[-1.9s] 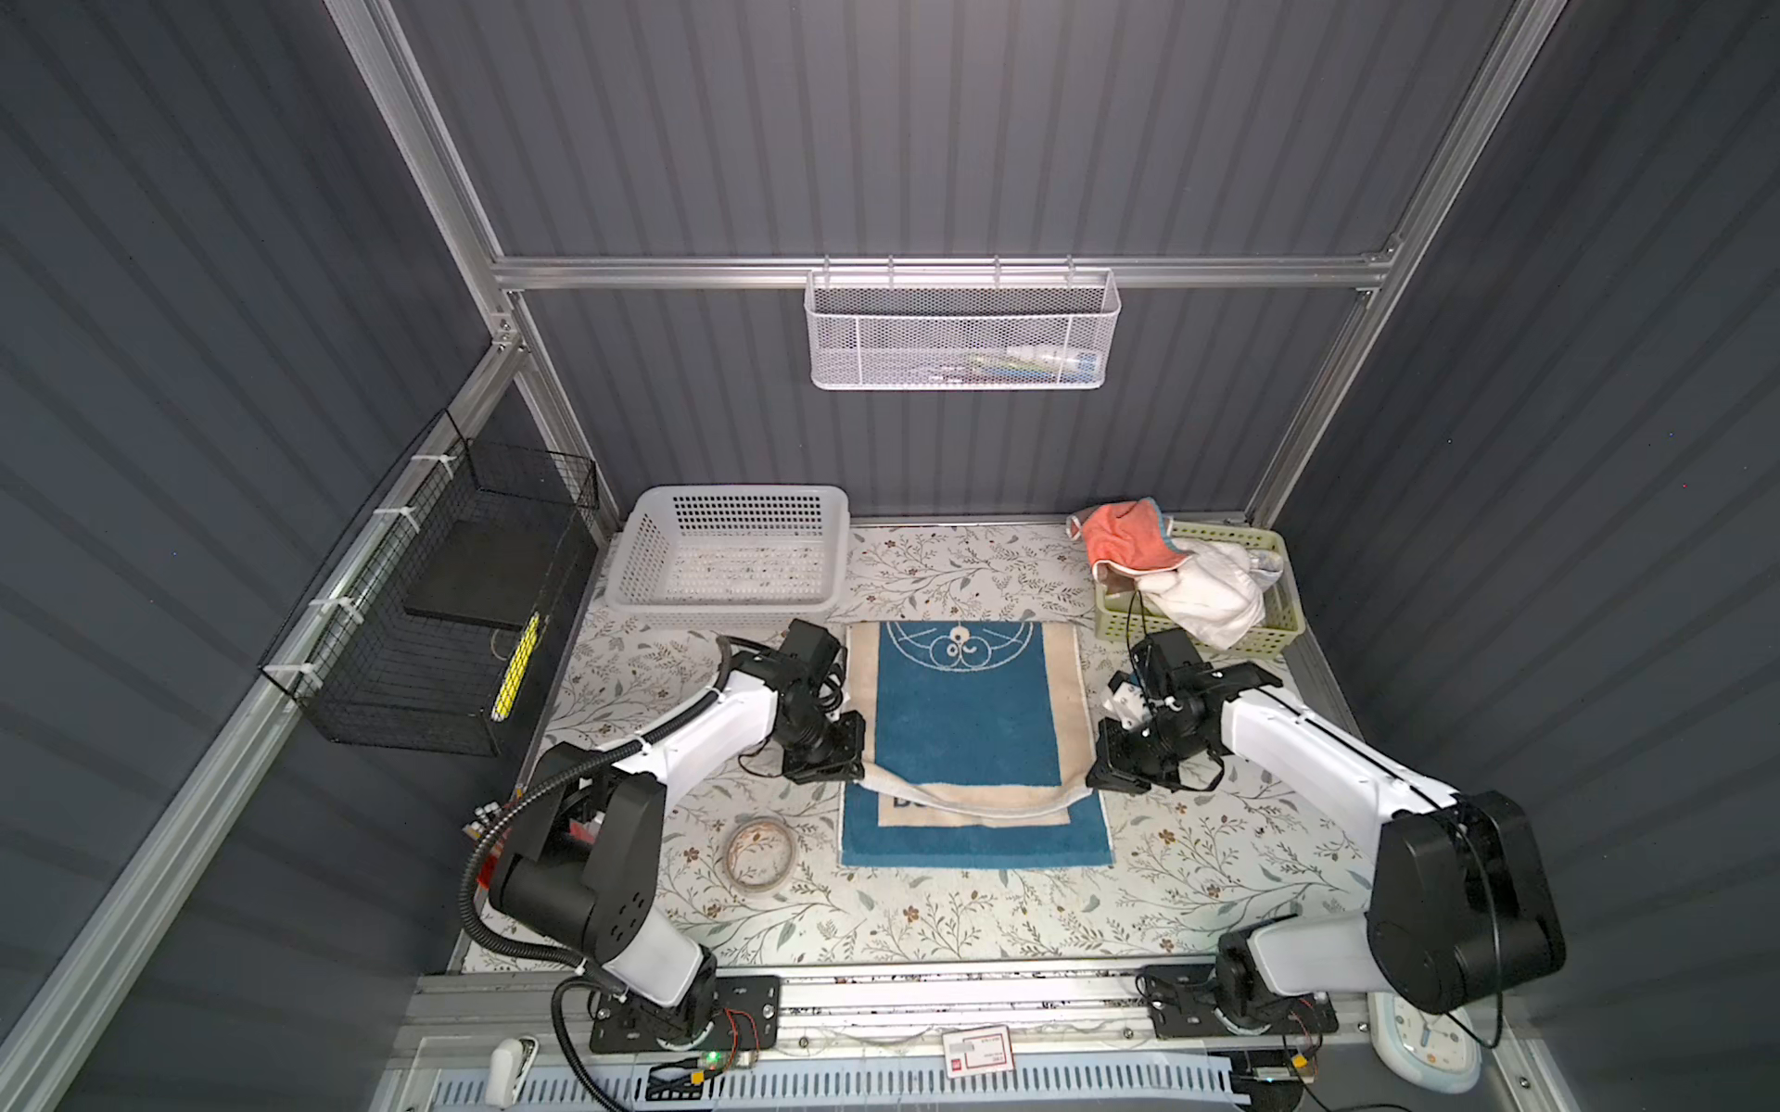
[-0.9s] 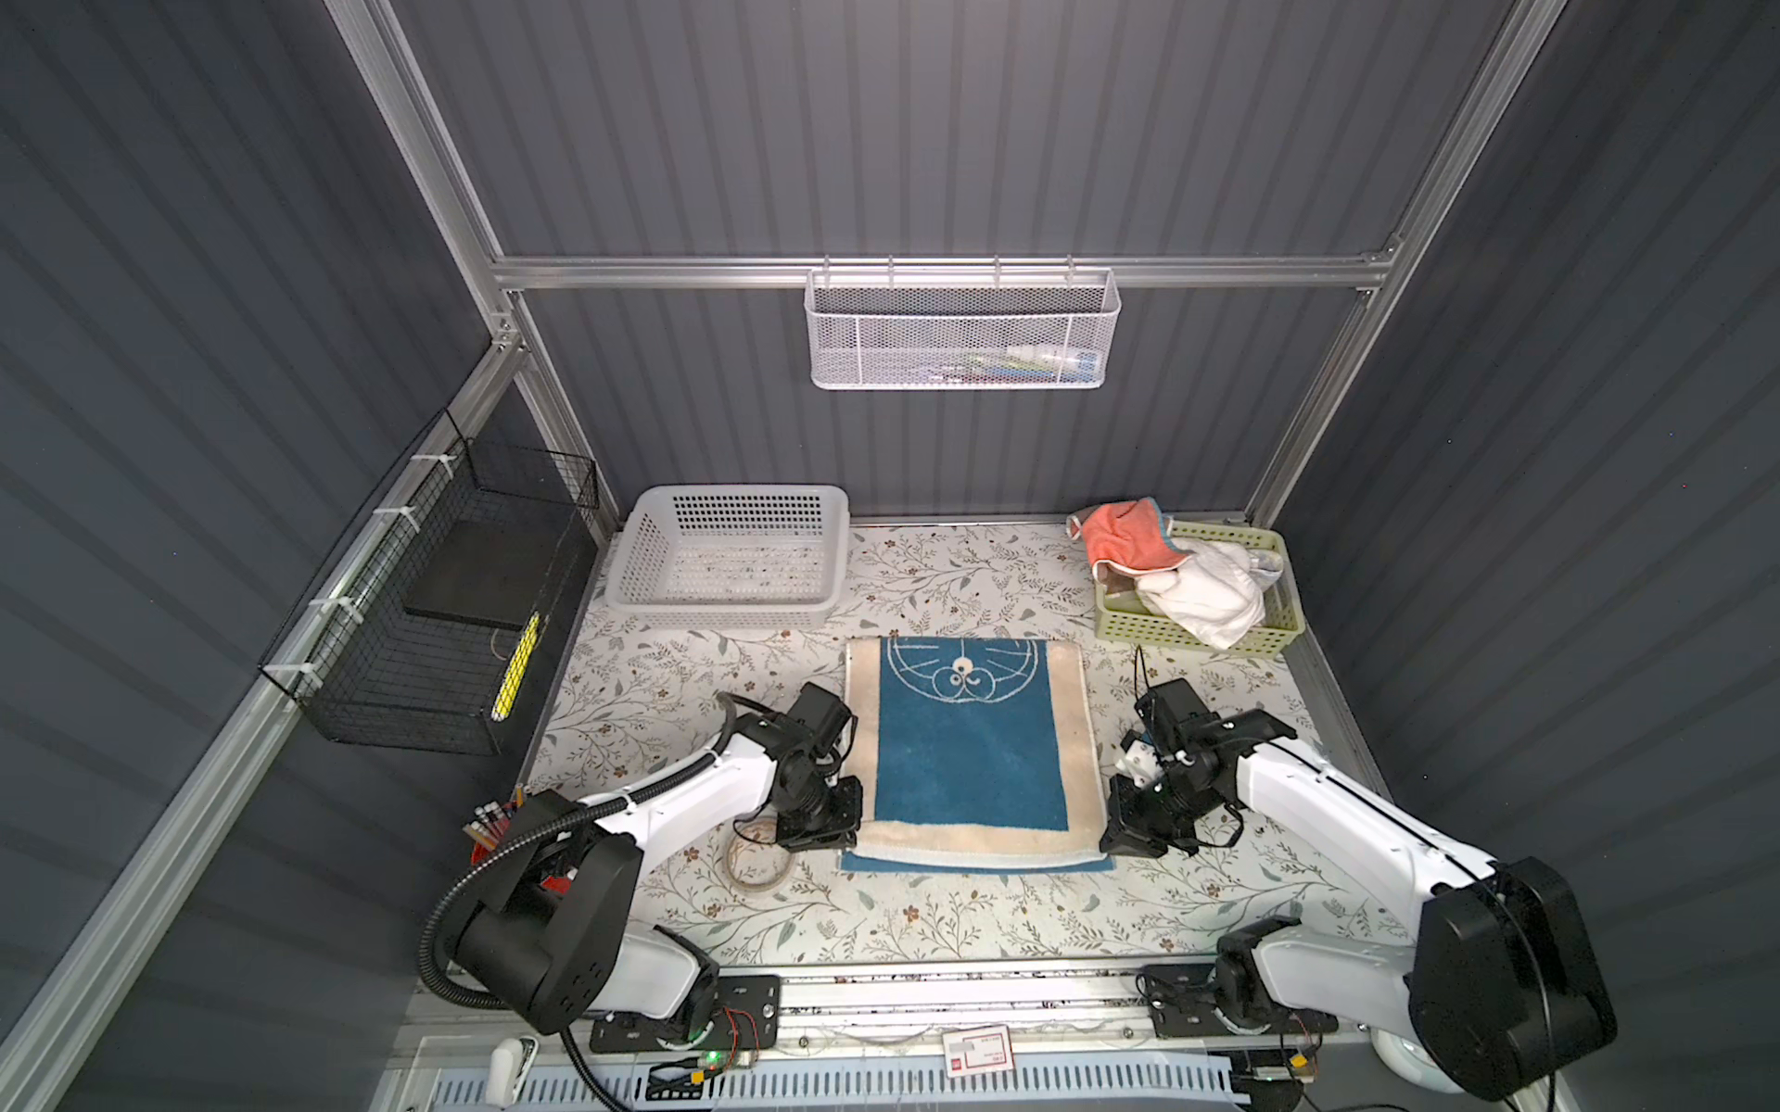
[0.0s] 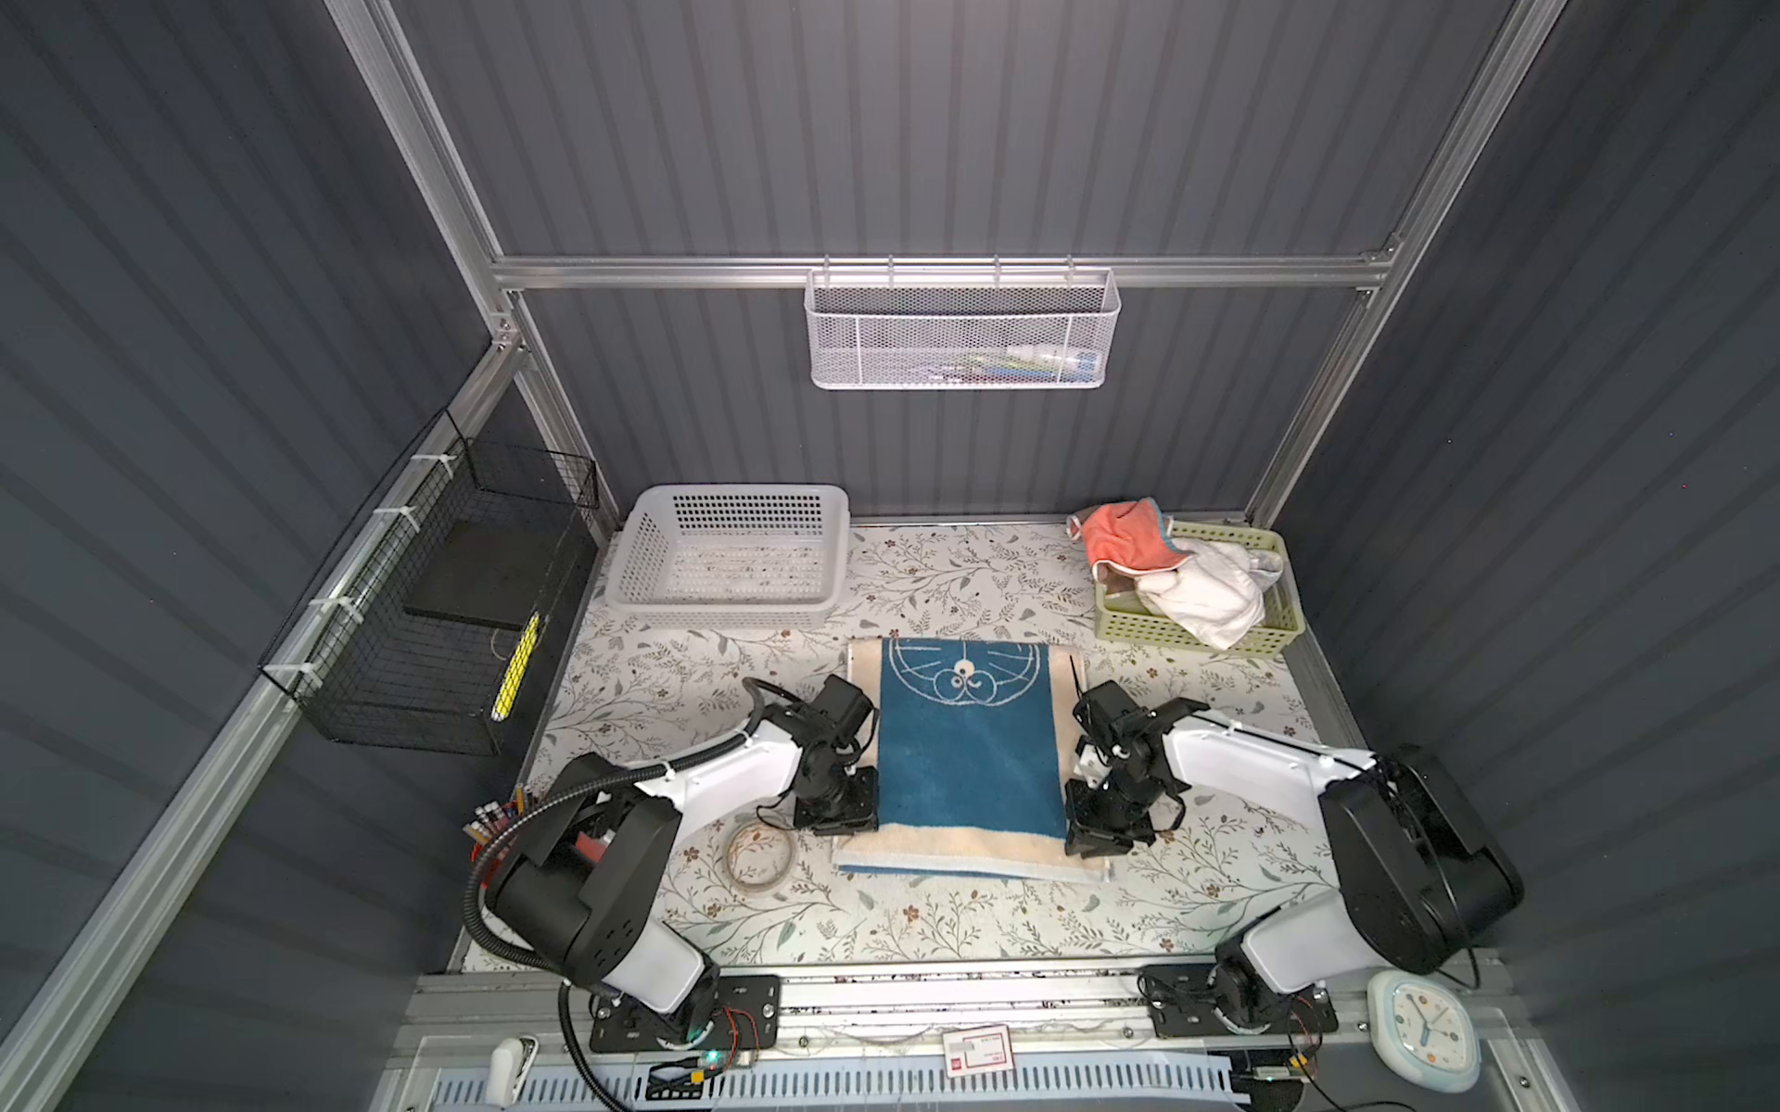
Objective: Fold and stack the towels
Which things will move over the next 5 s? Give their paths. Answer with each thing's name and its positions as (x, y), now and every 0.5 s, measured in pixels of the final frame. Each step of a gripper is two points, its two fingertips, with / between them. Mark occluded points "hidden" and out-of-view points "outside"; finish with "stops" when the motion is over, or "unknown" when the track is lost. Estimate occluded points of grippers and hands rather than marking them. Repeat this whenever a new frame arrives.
robot's left gripper: (857, 826)/(877, 824) (847, 780)/(883, 778) (851, 657)/(888, 659) (841, 658)/(876, 659) (873, 658)/(874, 658) (878, 626)/(878, 626) (828, 748)/(853, 749) (815, 773)/(850, 766) (847, 770)/(856, 767) (853, 750)/(854, 749) (843, 833)/(849, 831)
robot's right gripper: (1067, 853)/(1081, 856) (1055, 780)/(1079, 783) (1051, 669)/(1077, 669) (1058, 682)/(1086, 681) (1057, 671)/(1058, 671) (1067, 641)/(1068, 641) (1092, 767)/(1120, 771) (1082, 786)/(1115, 797) (1075, 794)/(1085, 798) (1098, 749)/(1099, 749) (1118, 822)/(1122, 824)

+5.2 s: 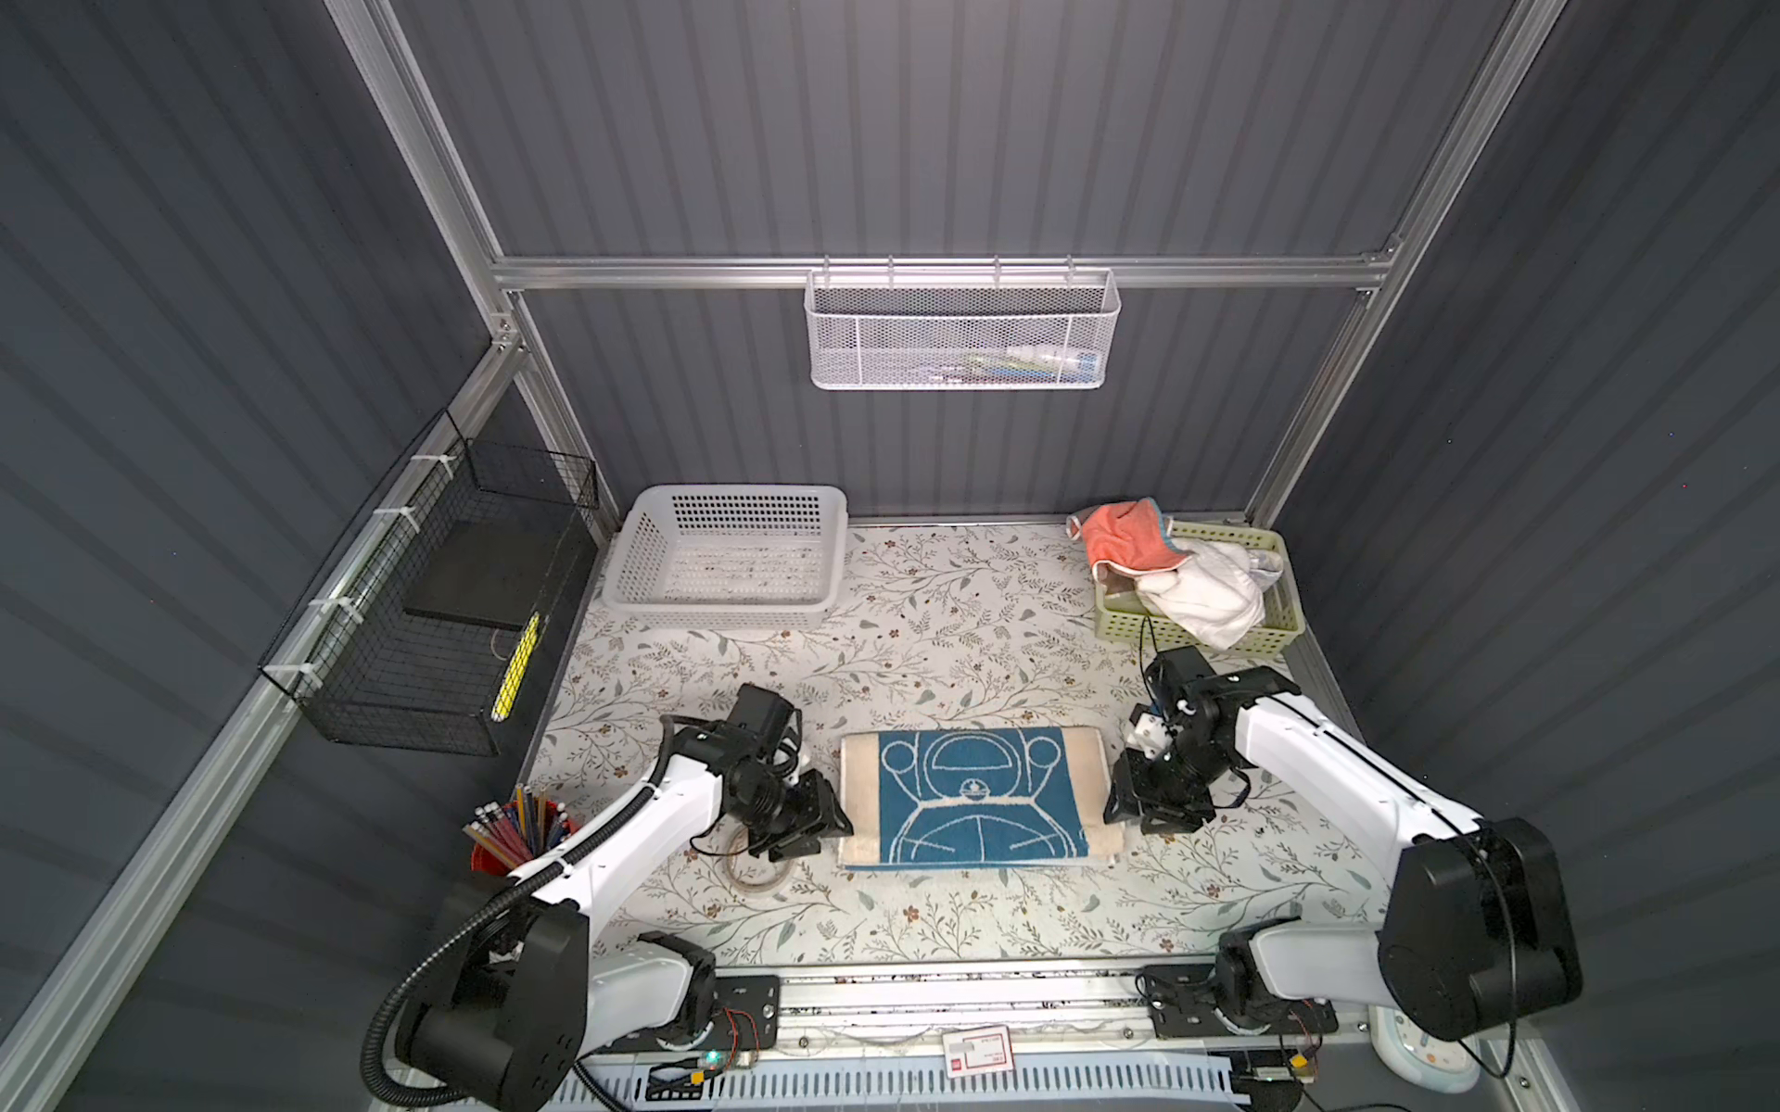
blue and cream towel: (976, 798) (976, 798) (976, 798) (1001, 798) (1004, 798) (1004, 798) (1004, 798) (1042, 785) (1036, 684) (938, 624) (892, 601)
white plastic basket: (729, 553) (729, 553) (731, 553) (815, 592) stops
robot's left gripper: (822, 841)/(850, 827) (821, 685)/(854, 679) (810, 585)/(830, 581) (893, 636)/(918, 632) (838, 679)/(877, 673) (845, 798)/(878, 784) (884, 790)/(906, 776) (942, 759)/(944, 758) (1006, 619)/(1007, 619) (811, 538)/(812, 538) (825, 613)/(827, 612)
robot's right gripper: (1106, 820)/(1140, 830) (1065, 780)/(1099, 786) (1020, 780)/(1050, 786) (1051, 784)/(1080, 793) (1049, 781)/(1080, 787) (1040, 793)/(1070, 796) (1038, 807)/(1067, 811) (1050, 778)/(1081, 780) (1077, 762)/(1109, 767) (1059, 760)/(1088, 766) (989, 683)/(1012, 692)

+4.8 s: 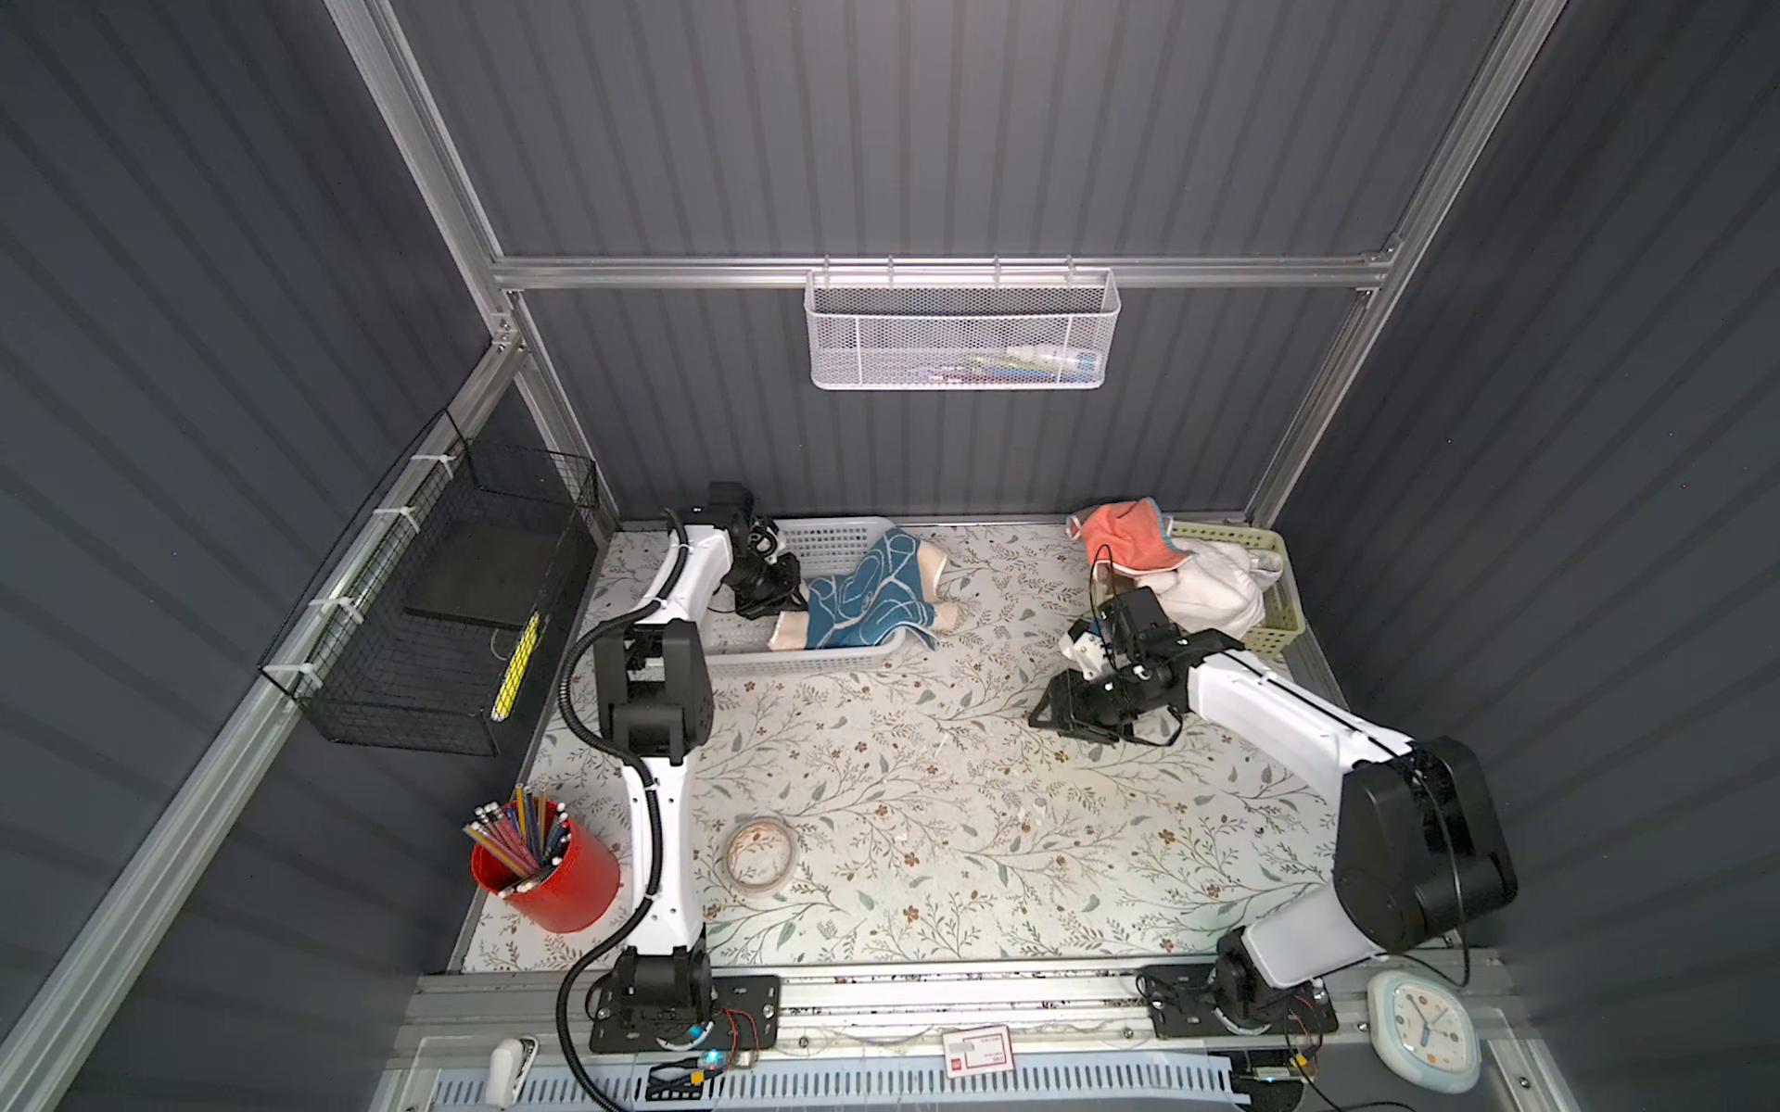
blue and cream towel: (868, 598) (928, 606) (938, 593) (940, 581) (924, 579) (913, 590) (908, 598) (893, 615) (879, 631) (875, 633) (863, 623)
white plastic basket: (787, 592) (855, 608) stops
robot's left gripper: (801, 603)/(802, 602) (884, 637)/(885, 636) (915, 600)/(916, 599) (887, 554)/(889, 553) (854, 555)/(855, 555) (837, 589)/(839, 588) (818, 598)/(819, 598) (809, 610)/(810, 610) (777, 628)/(797, 617) (808, 595)/(822, 592) (1015, 685)/(1038, 690)
robot's right gripper: (1029, 723)/(1055, 731) (964, 666)/(985, 679) (979, 674)/(1002, 686) (984, 656)/(1001, 665) (989, 657)/(995, 660) (991, 656)/(997, 659) (992, 656)/(997, 659) (992, 657)/(997, 659) (989, 654)/(1002, 659) (998, 592)/(1026, 598) (1125, 549)/(1163, 557)

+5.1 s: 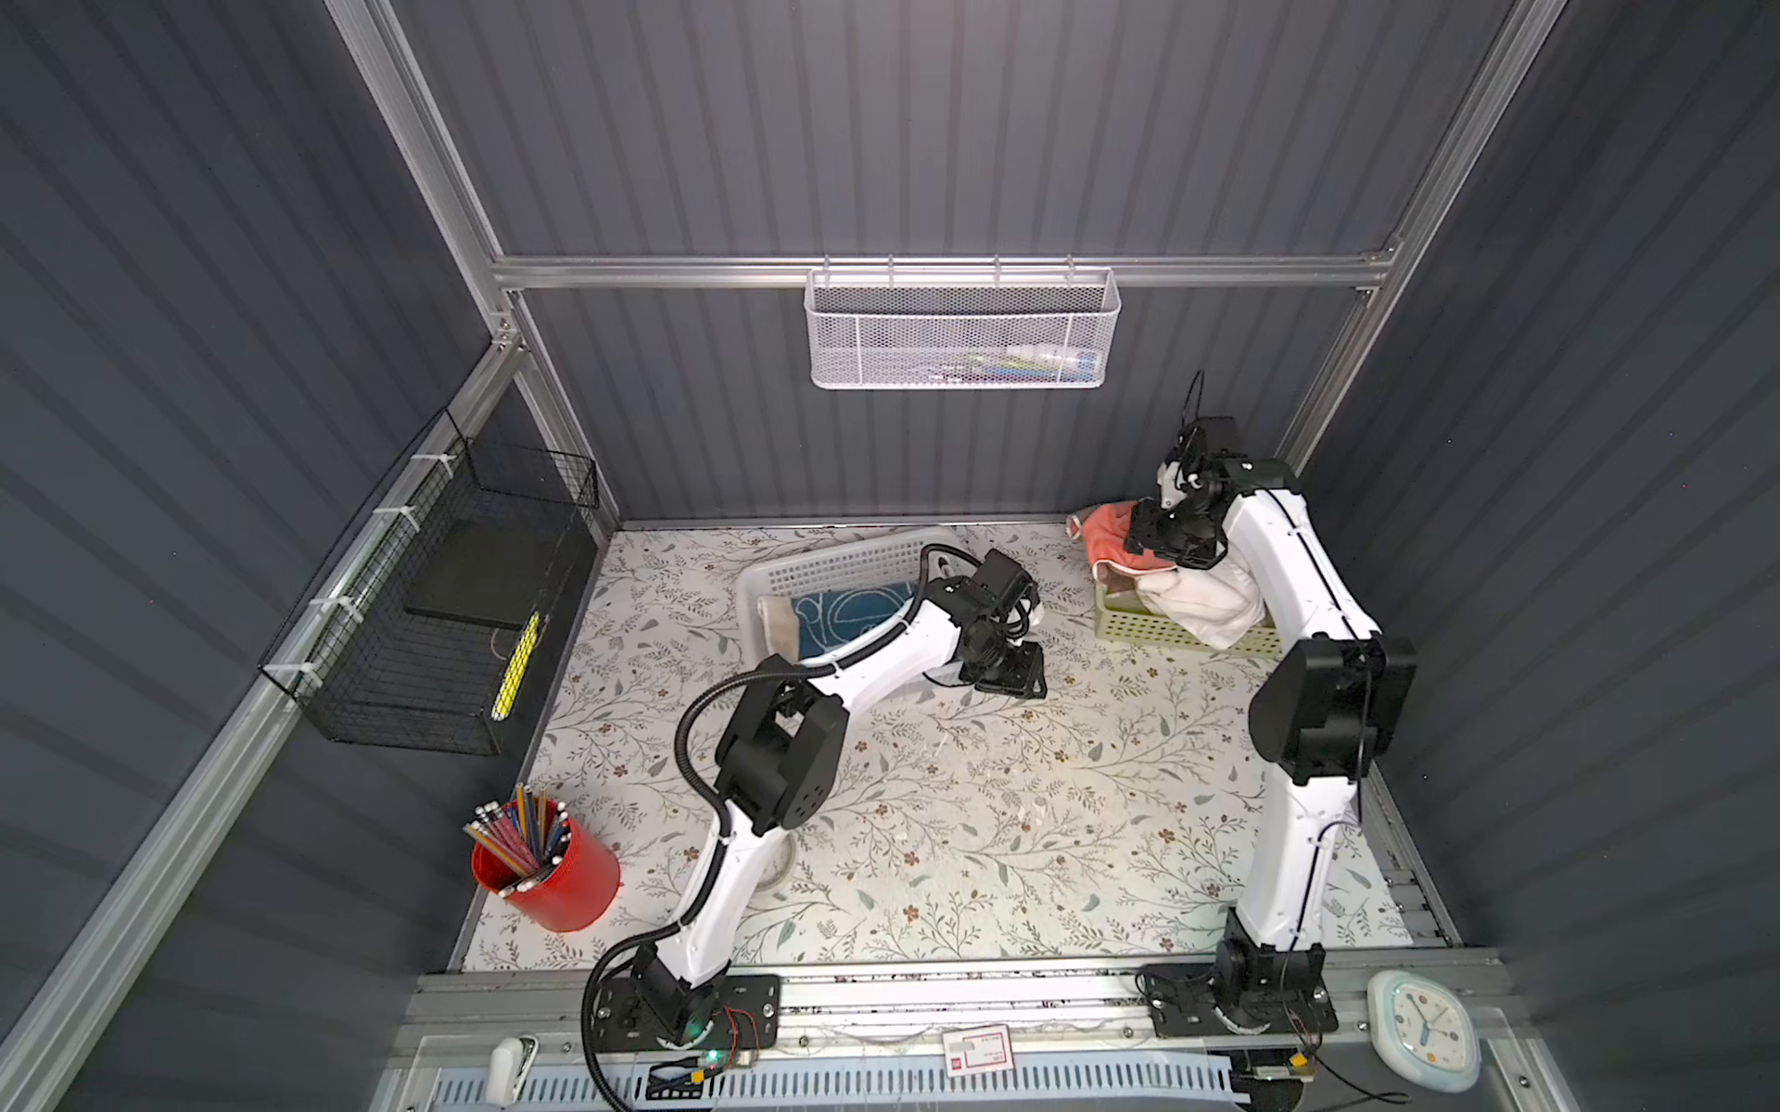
blue and cream towel: (857, 617) (829, 594) (818, 583) (805, 575) (790, 570) stops
orange bear towel: (1124, 537) (1124, 537) (1122, 529) (1122, 510) (1102, 543) (1049, 671) (1014, 739) (1010, 746) (1001, 758) (983, 775) (971, 787)
white plastic basket: (859, 612) (829, 584) (812, 570) (796, 562) stops
robot's left gripper: (1017, 684)/(1040, 688) (954, 671)/(980, 674) (840, 653)/(870, 653) (735, 652)/(768, 646) (723, 628)/(755, 621) (734, 584)/(767, 578) (873, 644)/(901, 650) (990, 714)/(1012, 729) (970, 757)/(991, 766) (942, 777)/(970, 785) (1008, 683)/(1034, 700)
robot's right gripper: (1121, 547)/(1159, 555) (1090, 537)/(1131, 544) (1100, 539)/(1108, 540) (1123, 479)/(1124, 479) (1140, 421)/(1141, 421) (1095, 491)/(1100, 490) (1046, 697)/(1078, 705) (1078, 748)/(1115, 760) (1028, 675)/(1051, 684) (957, 664)/(980, 670) (1060, 785)/(1094, 795)

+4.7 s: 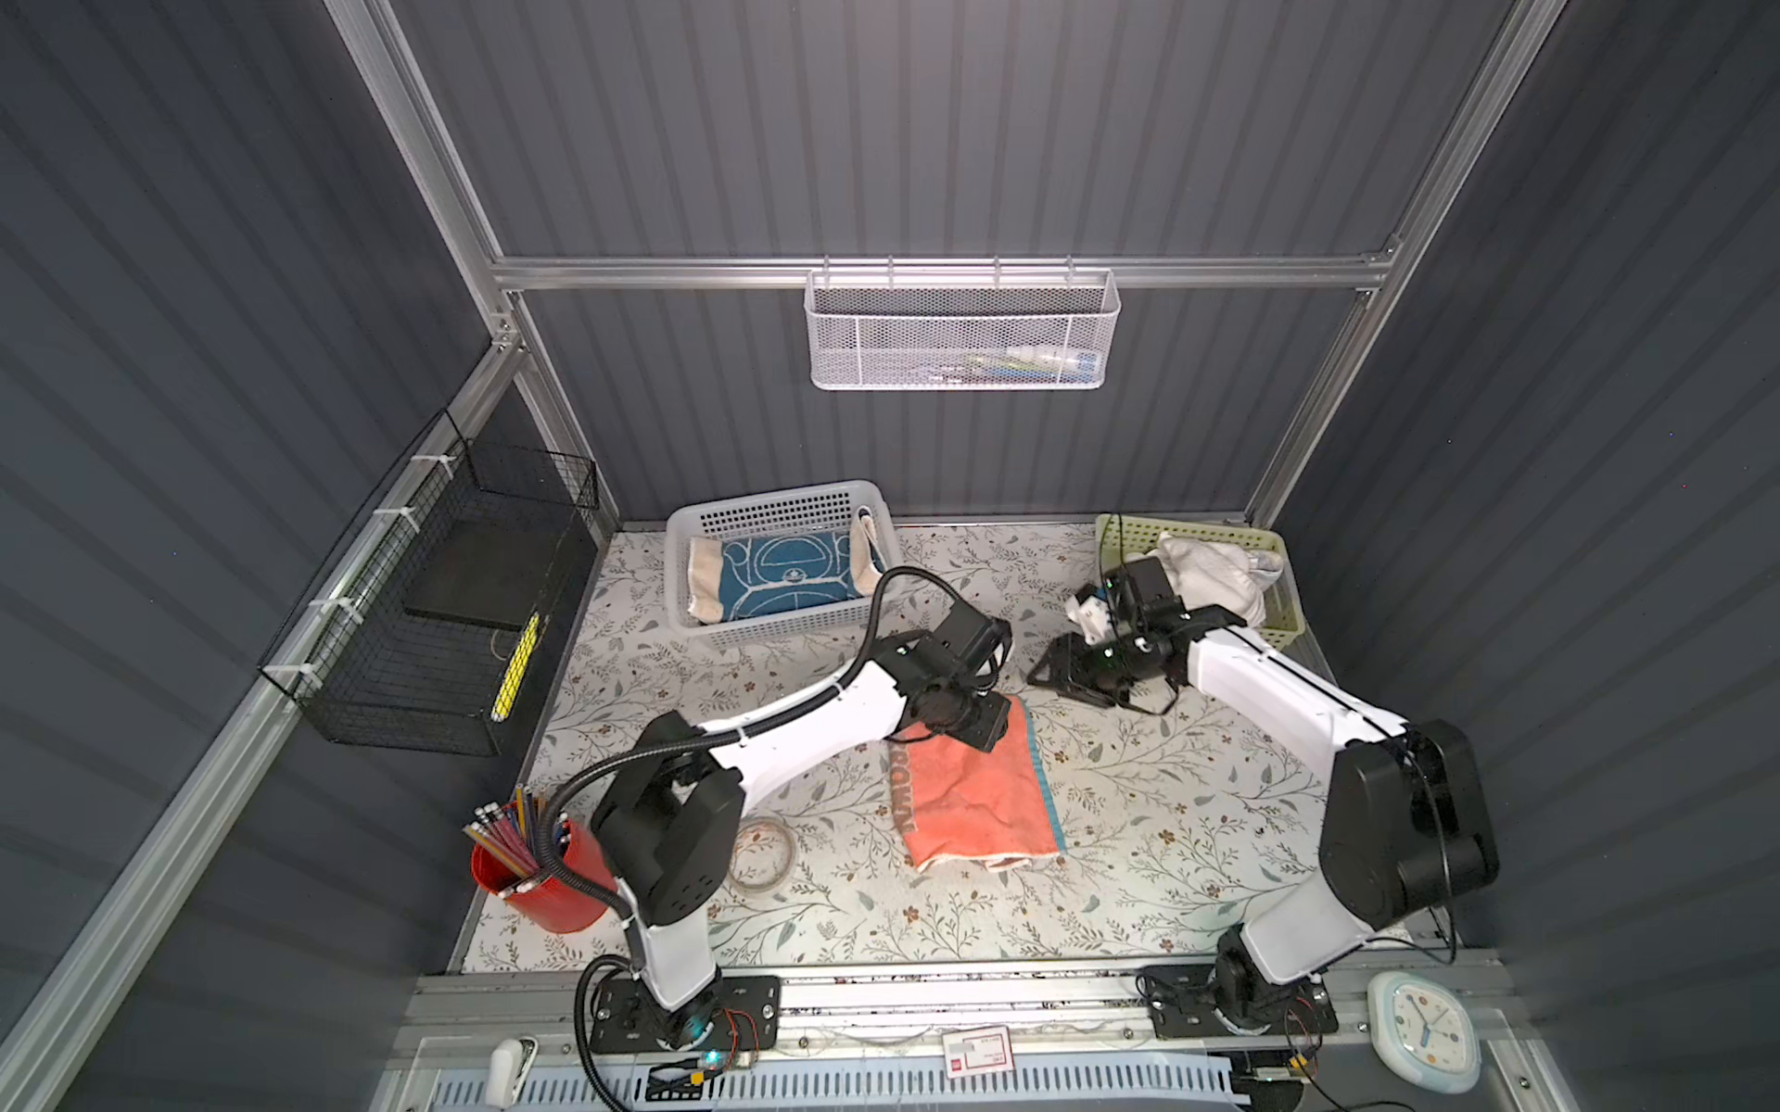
orange bear towel: (973, 784) (968, 789) (948, 799) (925, 798) (916, 794) (928, 751) (956, 693) (992, 696) (1005, 697) (967, 688) (966, 711)
robot's left gripper: (974, 713)/(1002, 726) (1004, 691)/(1029, 710) (969, 717)/(970, 717) (921, 678)/(922, 678) (909, 698)/(910, 699) (901, 661)/(902, 662) (903, 548)/(904, 549) (974, 547)/(975, 548) (931, 529)/(932, 529) (906, 539)/(907, 539) (909, 646)/(910, 646)
robot's right gripper: (1027, 683)/(1054, 694) (1049, 818)/(1085, 824) (1050, 816)/(1060, 817) (1015, 776)/(1051, 781) (984, 780)/(999, 784) (977, 718)/(977, 718) (1058, 588)/(1058, 588) (1199, 521)/(1200, 520) (1109, 511)/(1109, 510) (1029, 517)/(1029, 517) (1030, 623)/(1030, 623)

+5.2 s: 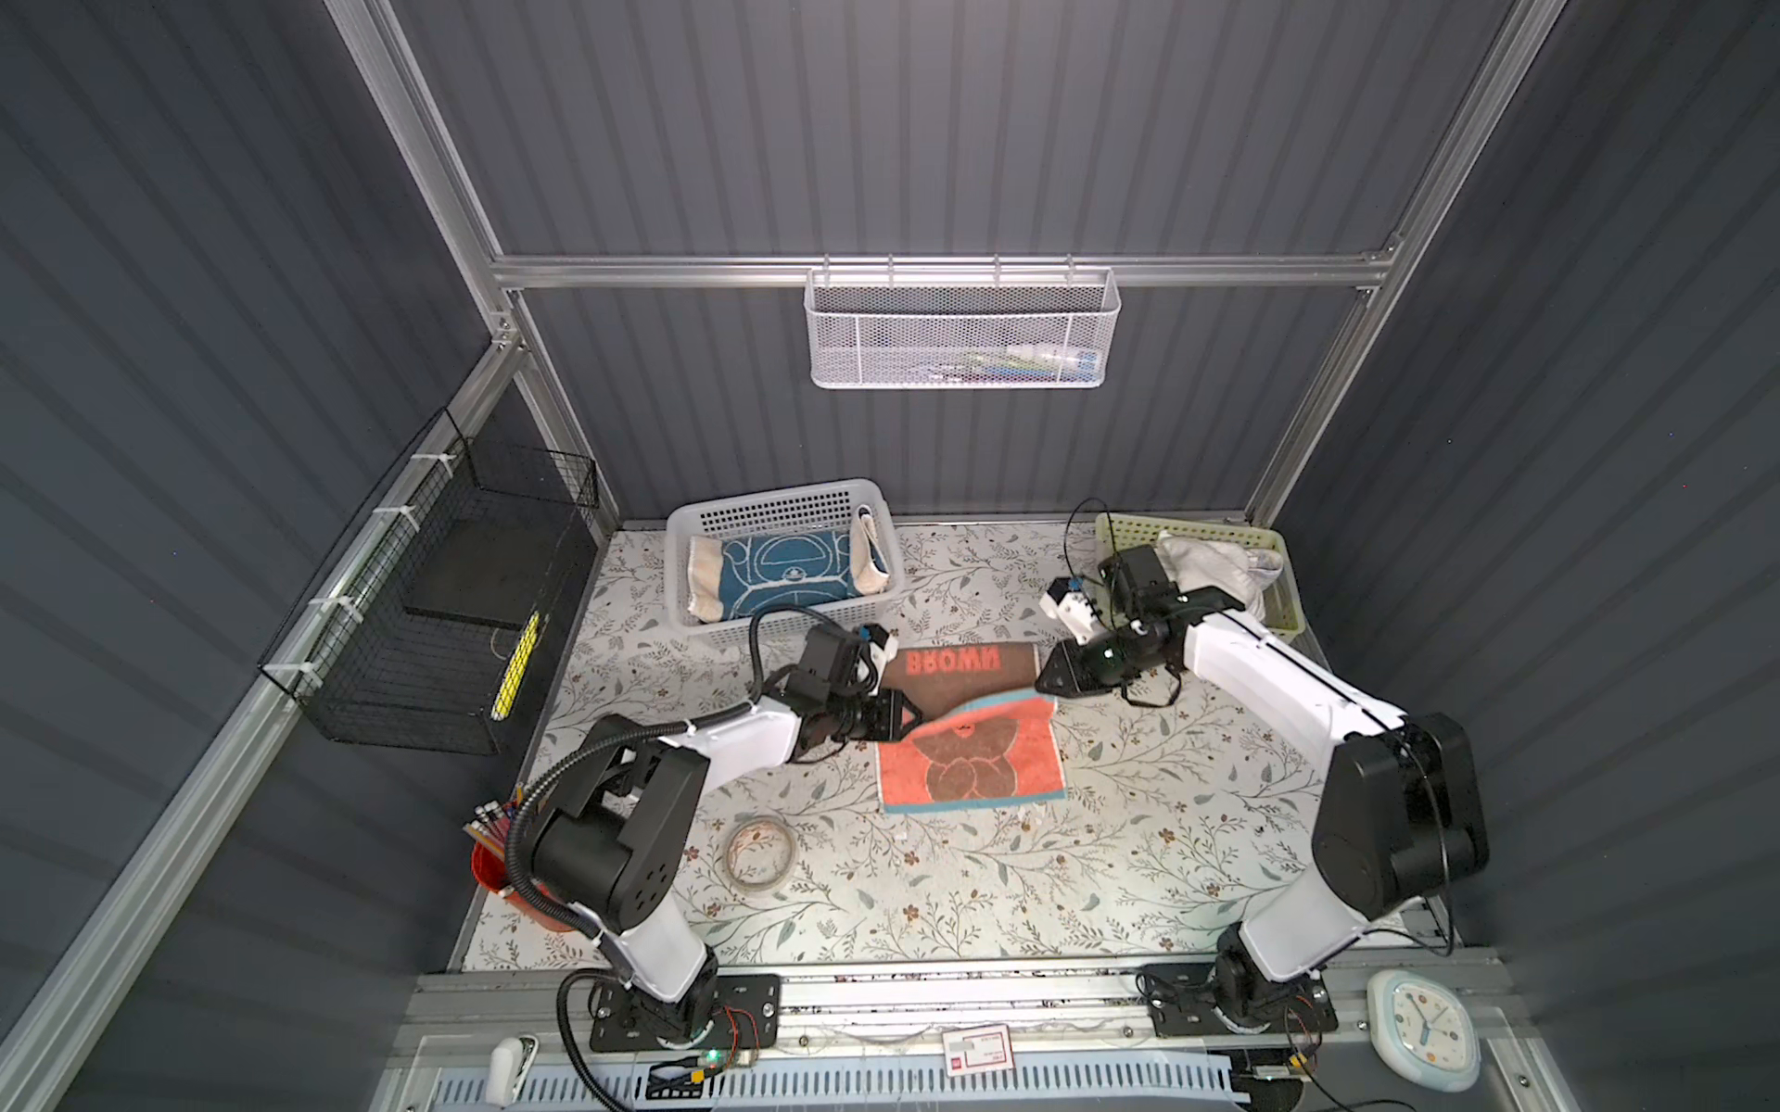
robot's left gripper: (902, 714)/(918, 715) (887, 713)/(910, 713) (869, 770)/(894, 763) (884, 786)/(898, 781) (890, 786)/(891, 785) (886, 788)/(890, 787) (879, 791)/(892, 787) (886, 789)/(886, 789) stops
robot's right gripper: (1036, 689)/(1045, 689) (1031, 714)/(1053, 716) (1036, 776)/(1065, 782) (1038, 785)/(1060, 790) (1048, 780)/(1050, 780) (1055, 767)/(1060, 768) (1039, 783)/(1059, 786) (1045, 784)/(1048, 784) (1057, 769)/(1057, 769) (1039, 783)/(1059, 787) (1037, 786)/(1046, 788)

